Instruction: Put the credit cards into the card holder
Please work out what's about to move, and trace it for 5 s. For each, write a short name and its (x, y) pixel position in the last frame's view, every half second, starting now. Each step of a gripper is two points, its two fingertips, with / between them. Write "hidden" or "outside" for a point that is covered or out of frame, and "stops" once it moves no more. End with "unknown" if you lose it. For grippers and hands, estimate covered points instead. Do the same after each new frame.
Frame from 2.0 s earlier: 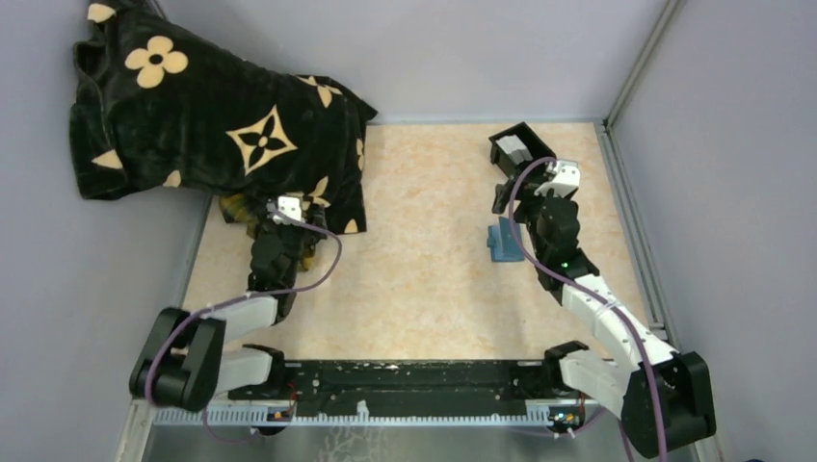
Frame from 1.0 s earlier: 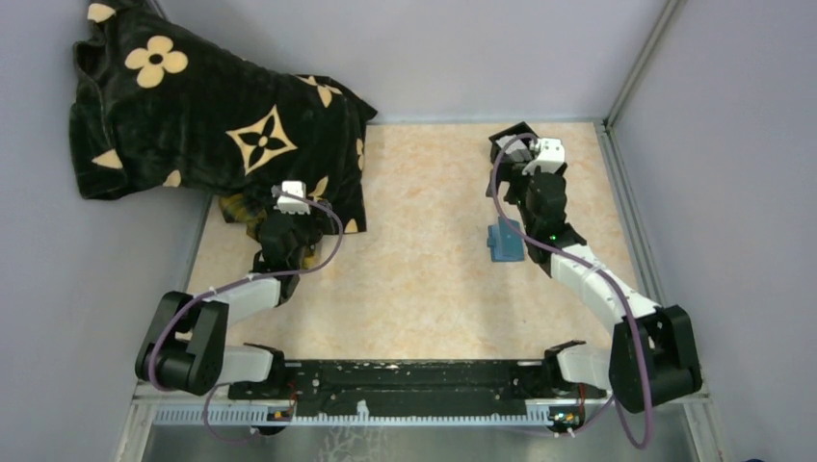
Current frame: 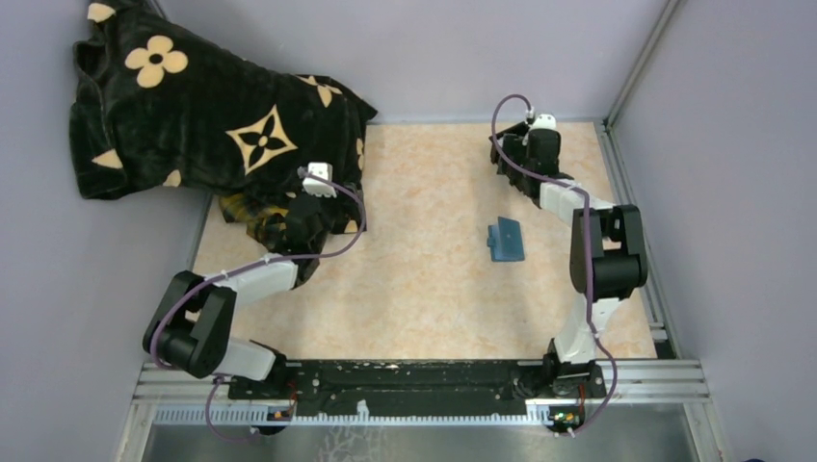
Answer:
black plastic tray: (531, 161) (531, 161) (519, 164) (467, 180) (428, 217) (425, 223) stops
robot's left gripper: (328, 189)/(360, 190) (337, 189)/(368, 190) (335, 190)/(366, 188) (325, 195)/(356, 190) (317, 206)/(348, 199) (321, 214)/(350, 211) (344, 200)/(371, 196) (352, 217)/(369, 210) (356, 233)/(374, 226) (370, 244)/(389, 239) (379, 245)/(398, 241)
robot's right gripper: (503, 161)/(531, 164) (499, 166)/(516, 167) (498, 168)/(501, 168) (440, 192)/(443, 190) (411, 231)/(413, 229) (399, 228)/(417, 213) (397, 198)/(428, 178) (402, 205)/(423, 193) (396, 208)/(415, 198) (402, 205)/(421, 197) (404, 210)/(418, 204)

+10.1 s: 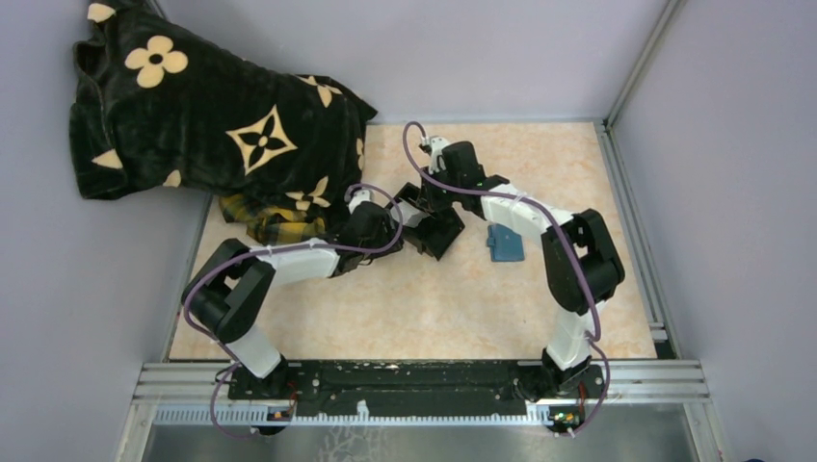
dark credit card: (426, 209) (433, 209) (434, 206) (434, 210) (433, 231) (431, 249) (426, 254) (423, 255) (431, 247) (439, 242) (438, 235)
robot's left gripper: (383, 245)/(401, 239) (373, 233)/(393, 227) (371, 216)/(392, 212) (388, 209)/(408, 213) (408, 226)/(421, 240) (411, 234)/(423, 250) (423, 250)/(427, 259) (427, 256)/(427, 256) (431, 243)/(431, 243) (442, 236)/(442, 236) (442, 233)/(442, 233)
robot's right gripper: (417, 203)/(417, 203) (430, 197)/(430, 197) (434, 180)/(434, 180) (442, 195)/(442, 195) (444, 220)/(444, 220) (440, 233)/(440, 233) (432, 237)/(432, 237) (433, 233)/(436, 232) (442, 242)/(455, 236) (440, 238)/(453, 233) (443, 232)/(443, 232)

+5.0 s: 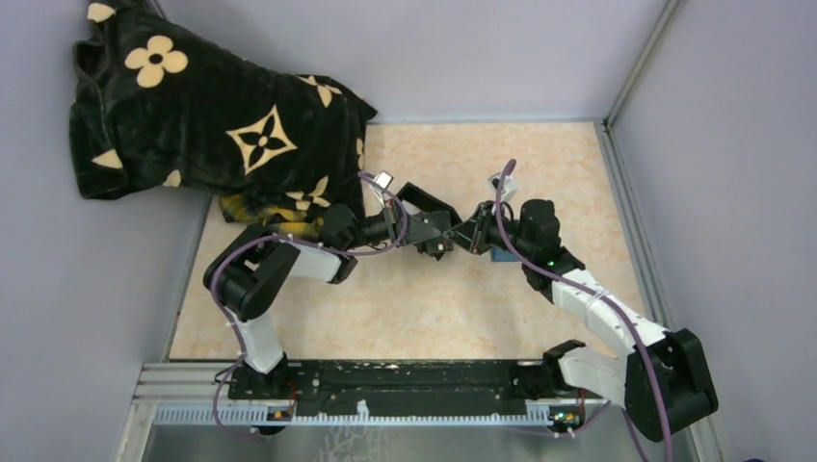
dark credit card: (438, 235) (438, 234) (468, 223) (484, 221) (488, 226) (488, 229) (488, 232) (489, 235) hidden hidden hidden
robot's left gripper: (442, 233)/(442, 233) (442, 229)/(442, 229) (443, 231)/(448, 229) (465, 256)/(472, 255) (481, 261)/(486, 261) stops
robot's right gripper: (443, 232)/(443, 232) (442, 228)/(442, 228) (469, 218)/(469, 218) (495, 227)/(495, 227) (498, 230)/(498, 230) (496, 230)/(496, 230) (495, 232)/(495, 232) (500, 237)/(500, 237) (511, 237)/(511, 237) (520, 231)/(520, 231) (505, 234)/(505, 234)

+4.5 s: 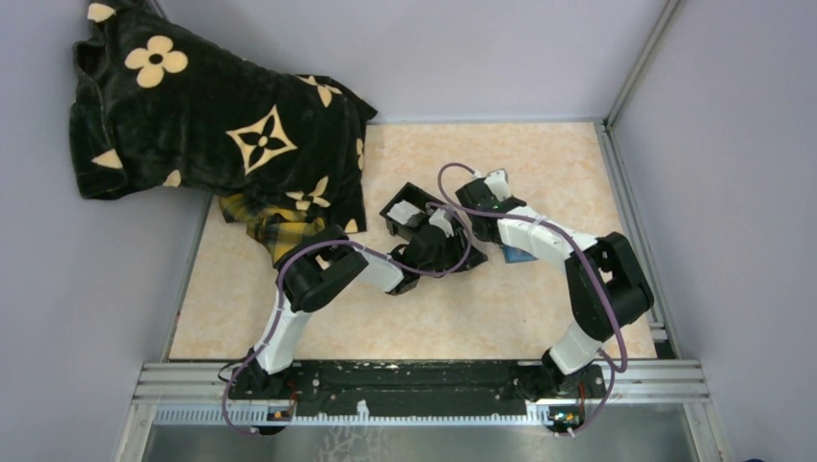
blue card holder: (517, 244) (518, 244) (518, 244) (524, 244) (530, 245) (537, 246) (544, 247) (545, 248) (541, 247) (526, 247) (489, 247)
robot's left gripper: (481, 257)/(486, 257) (481, 258)/(486, 257) (482, 258)/(486, 257) (481, 258)/(486, 258) (482, 259)/(486, 258) (481, 260)/(486, 259) (481, 261)/(486, 260) (480, 261)/(485, 261) (473, 259)/(478, 259) (466, 256)/(472, 256) (451, 258)/(458, 258)
robot's right gripper: (520, 231)/(520, 231) (506, 233)/(506, 233) (501, 233)/(501, 233) (510, 238)/(510, 238) (520, 233)/(520, 233) (534, 232)/(534, 232) (549, 234)/(549, 234) (552, 239)/(552, 239) (538, 246)/(538, 246) (518, 244)/(518, 244) (478, 244)/(478, 244)

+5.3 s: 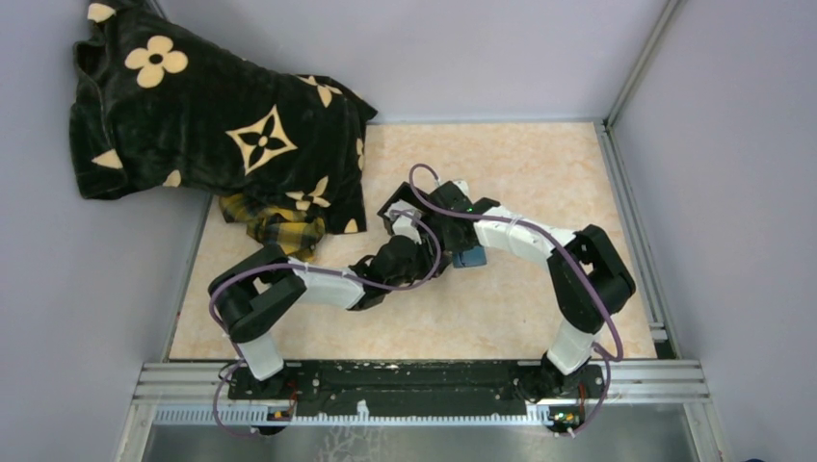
blue card holder: (468, 249) (465, 250) (466, 251) (472, 250) (474, 250) (481, 248) (488, 247) (491, 247) (495, 247) stops
robot's left gripper: (444, 258)/(450, 258) (444, 257)/(453, 257) (442, 252)/(455, 251) (445, 247)/(457, 245) (447, 246)/(459, 244) (448, 246)/(459, 244) (451, 245)/(462, 242) (466, 256)/(478, 255) (470, 255)/(488, 256) (458, 242)/(480, 246) (461, 242)/(483, 247)
robot's right gripper: (457, 248)/(457, 248) (455, 249)/(455, 249) (459, 249)/(459, 249) (468, 248)/(468, 248) (474, 239)/(474, 239) (486, 233)/(486, 233) (494, 234)/(494, 234) (495, 236)/(495, 236) stops

